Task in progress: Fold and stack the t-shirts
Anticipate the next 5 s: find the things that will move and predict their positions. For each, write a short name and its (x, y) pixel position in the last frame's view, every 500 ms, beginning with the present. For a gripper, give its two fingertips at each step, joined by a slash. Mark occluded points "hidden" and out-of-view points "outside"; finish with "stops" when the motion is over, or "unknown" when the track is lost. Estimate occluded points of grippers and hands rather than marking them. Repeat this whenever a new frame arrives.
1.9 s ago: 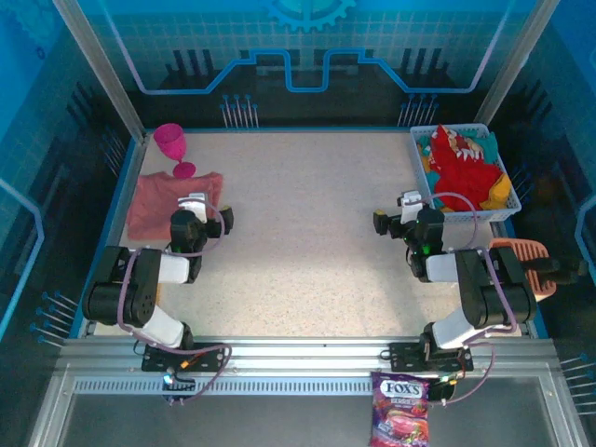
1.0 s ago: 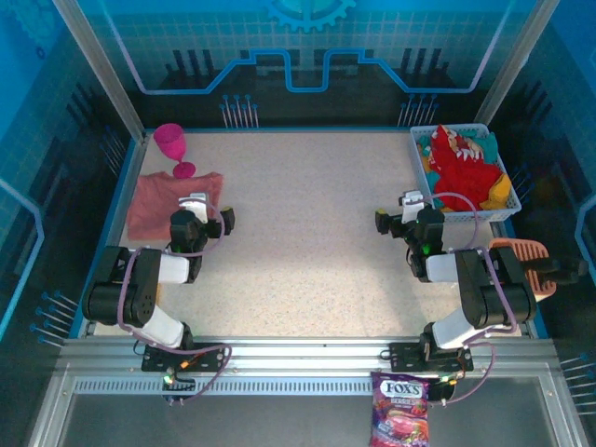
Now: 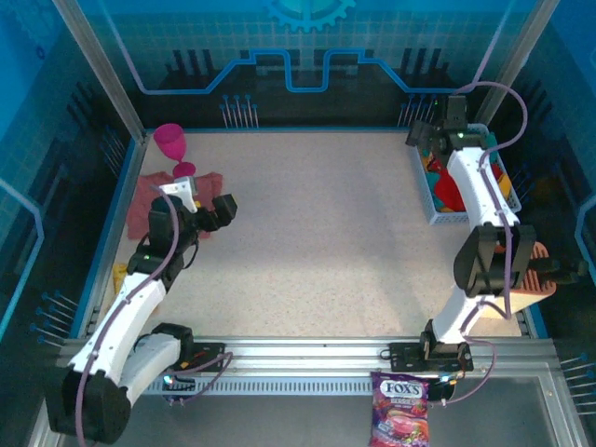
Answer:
red printed t-shirt: (463, 171) (463, 171) (461, 169) (454, 155) (442, 146) (346, 201) (324, 212) (323, 212) (323, 212) (323, 210) (308, 205)
robot's left gripper: (200, 203)/(230, 197) (211, 226)/(236, 218) (215, 231)/(239, 221) (216, 234)/(239, 224) (216, 234)/(240, 224) (221, 227)/(244, 217) (283, 230)/(304, 232) (339, 227)/(360, 243) (337, 235)/(348, 245) (327, 196)/(329, 197) (279, 142)/(281, 142)
robot's right gripper: (418, 136)/(452, 146) (437, 156)/(466, 169) (453, 172)/(468, 180) (456, 151)/(458, 152) (444, 126)/(446, 127) (334, 162)/(365, 163) (363, 208)/(392, 213) (382, 228)/(412, 240) (386, 237)/(415, 252) (360, 246)/(383, 255) (334, 241)/(340, 242)

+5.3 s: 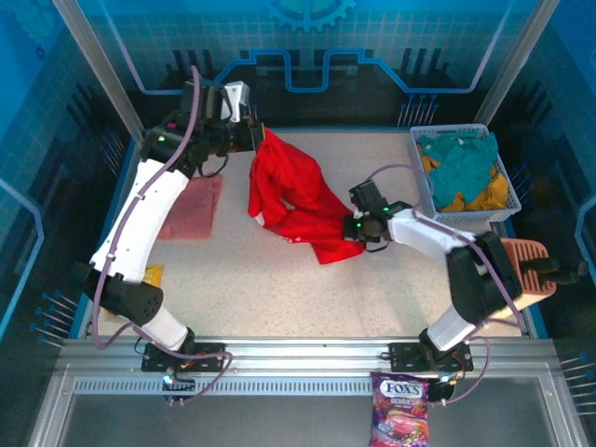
red printed t-shirt: (299, 201) (303, 197) (307, 200) (316, 208) (321, 213) (321, 213) (321, 213) (321, 211) (313, 205) (309, 184) (311, 184)
robot's left gripper: (259, 132)/(261, 132) (229, 118)/(230, 117) (223, 122)/(224, 121) (219, 156)/(229, 144) (305, 210)/(315, 206) (307, 222)/(319, 219) (315, 226)/(324, 225) (321, 190)/(321, 190) (251, 146)/(251, 146) (221, 119)/(221, 119) (223, 116)/(223, 116)
robot's right gripper: (348, 234)/(349, 234) (401, 192)/(402, 193) (420, 185)/(420, 185) (402, 233)/(403, 233) (384, 246)/(414, 254) (384, 250)/(414, 258) (386, 251)/(415, 260) (388, 259)/(416, 267) (404, 258)/(404, 258) (410, 169)/(410, 169) (410, 170)/(411, 170)

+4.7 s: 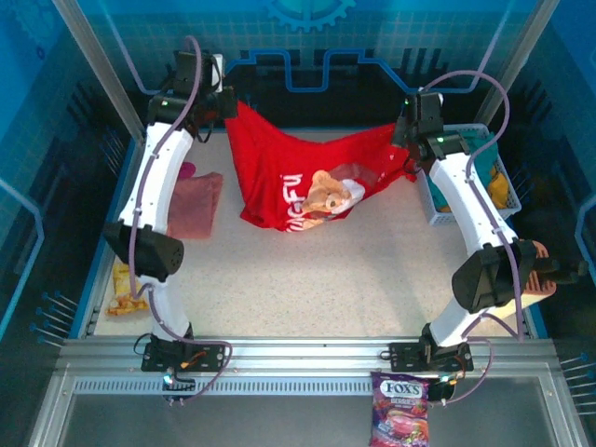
red printed t-shirt: (309, 171) (312, 193) (309, 225) (305, 238) stops
robot's left gripper: (228, 101)/(228, 101) (213, 161)/(213, 161) (201, 269)/(202, 269) (187, 284)/(214, 274) (268, 185)/(286, 181) (292, 185)/(305, 181) (292, 191)/(304, 187) (263, 169)/(272, 163) (261, 148)/(274, 139) (239, 170)/(258, 166) (248, 182)/(262, 181)
robot's right gripper: (411, 132)/(411, 132) (408, 214)/(408, 214) (407, 262)/(409, 262) (390, 248)/(425, 253) (366, 235)/(394, 240) (359, 272)/(375, 273) (370, 291)/(385, 292) (375, 286)/(394, 289) (377, 221)/(403, 228) (383, 204)/(409, 210) (375, 205)/(400, 212)

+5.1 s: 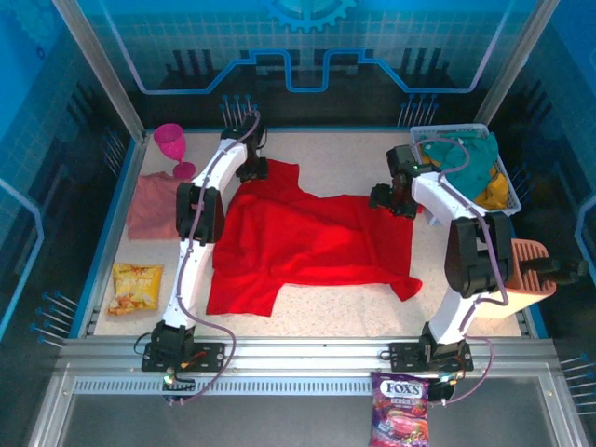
red printed t-shirt: (302, 239) (300, 234) (293, 219) (290, 214) (291, 215) (294, 216) (299, 219) (304, 225) stops
robot's left gripper: (251, 181)/(261, 180) (261, 158)/(262, 158) (248, 114)/(249, 113) (245, 157)/(259, 145) (239, 239)/(257, 231) (229, 288)/(248, 282) (228, 293)/(247, 287) (227, 301)/(247, 295) (227, 304)/(247, 298) stops
robot's right gripper: (376, 206)/(400, 213) (380, 219)/(404, 226) (370, 234)/(393, 239) (379, 238)/(405, 244) (390, 241)/(410, 249) (403, 239)/(404, 239) (408, 280)/(413, 281) (390, 227)/(422, 236) (364, 195)/(392, 202) (369, 185)/(395, 191) (377, 185)/(399, 190)

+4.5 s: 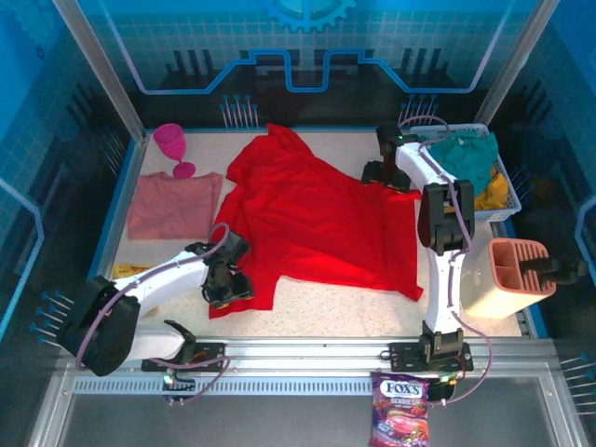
robot's left gripper: (229, 304)/(248, 298) (229, 305)/(248, 299) (230, 302)/(249, 296) (232, 297)/(250, 292) (232, 297)/(250, 292) (231, 297)/(249, 292) (229, 295)/(250, 290) (236, 273)/(258, 267) (264, 238)/(284, 231) (253, 238)/(273, 231) (248, 247)/(268, 240)
robot's right gripper: (369, 185)/(396, 191) (377, 186)/(399, 190) (386, 190)/(387, 190) (358, 226)/(364, 225) (369, 204)/(391, 207) (370, 224)/(382, 226) (375, 228)/(375, 228) (365, 232)/(366, 232) (354, 269)/(371, 266) (364, 237)/(384, 240) (372, 267)/(384, 270)

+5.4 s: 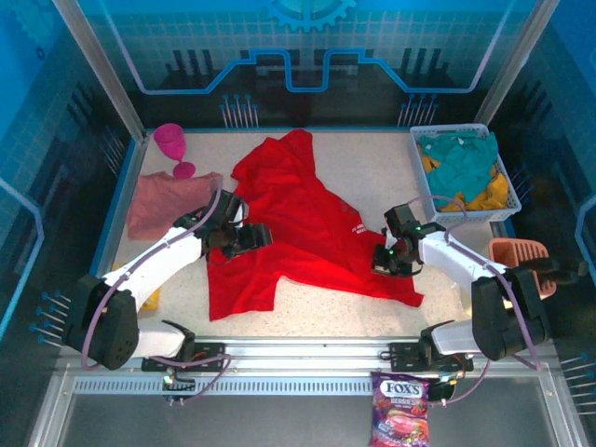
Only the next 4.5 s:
red printed t-shirt: (299, 233) (302, 232) (312, 226) (313, 223) (312, 223) (312, 223) (312, 223) (312, 223) (310, 226) (308, 229)
robot's left gripper: (247, 249)/(267, 242) (242, 253)/(263, 247) (232, 275)/(253, 268) (228, 285)/(248, 276) (213, 295)/(232, 283) (201, 316)/(221, 301) (205, 316)/(221, 304) (209, 319)/(226, 307) (210, 319)/(219, 313) (224, 315)/(225, 315)
robot's right gripper: (377, 271)/(377, 271) (387, 192)/(388, 192) (404, 150)/(405, 150) (384, 152)/(412, 157) (381, 187)/(413, 194) (398, 257)/(427, 268) (410, 275)/(427, 286) (407, 278)/(422, 288) (415, 281)/(416, 282) (418, 279)/(418, 279)

